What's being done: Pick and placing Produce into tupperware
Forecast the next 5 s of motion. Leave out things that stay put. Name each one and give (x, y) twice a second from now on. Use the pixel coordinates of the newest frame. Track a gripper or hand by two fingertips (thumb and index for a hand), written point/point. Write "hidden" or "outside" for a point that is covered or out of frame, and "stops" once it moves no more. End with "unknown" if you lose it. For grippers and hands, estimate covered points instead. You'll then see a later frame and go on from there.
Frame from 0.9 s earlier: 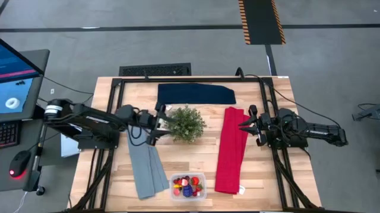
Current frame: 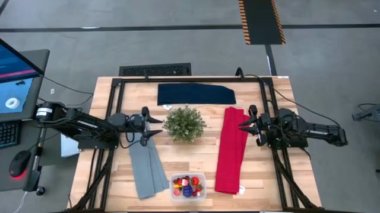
human hand: outside outside outside outside outside outside outside outside (1, 193)/(5, 186) (10, 170)/(18, 167) (16, 156)/(27, 154)
robot's left gripper: (163, 123)/(163, 131) (158, 116)/(159, 124) (149, 115)/(150, 123) stops

